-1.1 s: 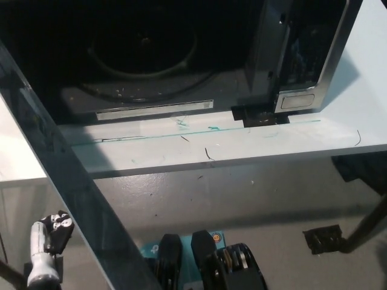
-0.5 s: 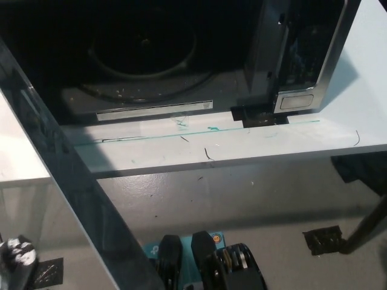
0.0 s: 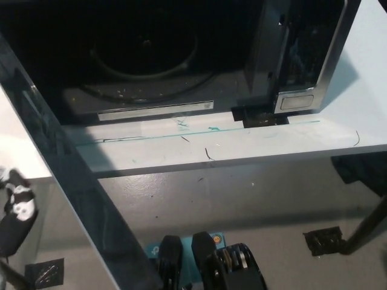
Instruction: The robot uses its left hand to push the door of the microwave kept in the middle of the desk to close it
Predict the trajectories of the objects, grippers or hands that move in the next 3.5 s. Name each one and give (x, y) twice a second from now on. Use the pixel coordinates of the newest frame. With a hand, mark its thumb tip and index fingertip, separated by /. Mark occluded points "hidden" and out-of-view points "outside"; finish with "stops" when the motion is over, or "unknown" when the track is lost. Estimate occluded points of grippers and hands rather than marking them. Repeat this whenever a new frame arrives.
black and silver microwave door: (76, 187) (115, 163) (139, 120) (140, 65) (143, 62) (138, 63) stops
left robot hand: (13, 170)/(6, 178) (55, 127)/(47, 132) (95, 91)/(85, 95) (111, 43)/(101, 45) (116, 50)/(107, 52) (89, 112)/(80, 115) (74, 175)/(66, 179) (81, 202)/(74, 208)

